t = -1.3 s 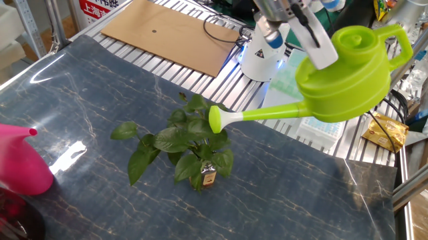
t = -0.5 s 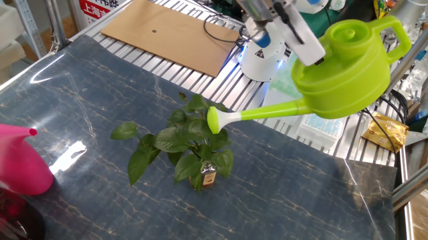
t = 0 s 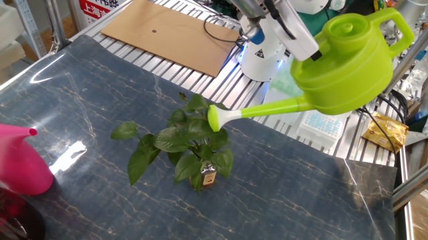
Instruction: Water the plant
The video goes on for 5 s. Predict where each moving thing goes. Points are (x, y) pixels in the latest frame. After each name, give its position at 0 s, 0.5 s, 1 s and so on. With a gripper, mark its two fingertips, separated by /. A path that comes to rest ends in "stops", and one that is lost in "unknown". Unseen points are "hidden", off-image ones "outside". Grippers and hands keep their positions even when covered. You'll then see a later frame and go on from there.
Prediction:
green watering can: (333, 72) (333, 72) (333, 72) (334, 73) (327, 78) (320, 84) (313, 89) (317, 104) (316, 116) (314, 124) (312, 129)
gripper: (312, 51)/(315, 55) (311, 45)/(315, 50) (316, 42)/(319, 47) (316, 47)/(319, 52) (311, 51)/(314, 56) (310, 52)/(314, 57) (311, 54)/(315, 59) (321, 69)/(325, 74) (320, 86)/(325, 91) (322, 98)/(327, 104) (323, 105)/(328, 110)

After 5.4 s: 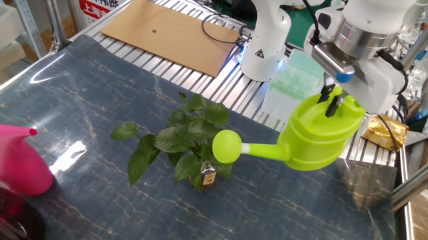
green watering can: (310, 133) (310, 133) (310, 134) (310, 135) (321, 143) (323, 161) (320, 172) (318, 178) (316, 180) (312, 180) (307, 178)
gripper: (321, 109)/(326, 114) (321, 108)/(326, 114) (321, 108)/(327, 113) (322, 108)/(328, 113) (338, 117)/(344, 122) (338, 133)/(344, 138) (334, 148)/(340, 153) (330, 156)/(336, 161) (327, 160)/(333, 164) stops

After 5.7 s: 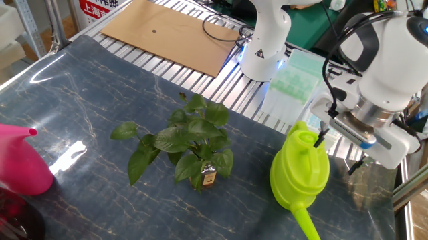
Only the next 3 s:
gripper: (317, 150)/(347, 173) (325, 132)/(357, 156) (320, 116)/(352, 140) (310, 108)/(343, 132) (287, 99)/(321, 121) (263, 94)/(299, 113) (248, 89)/(285, 107)

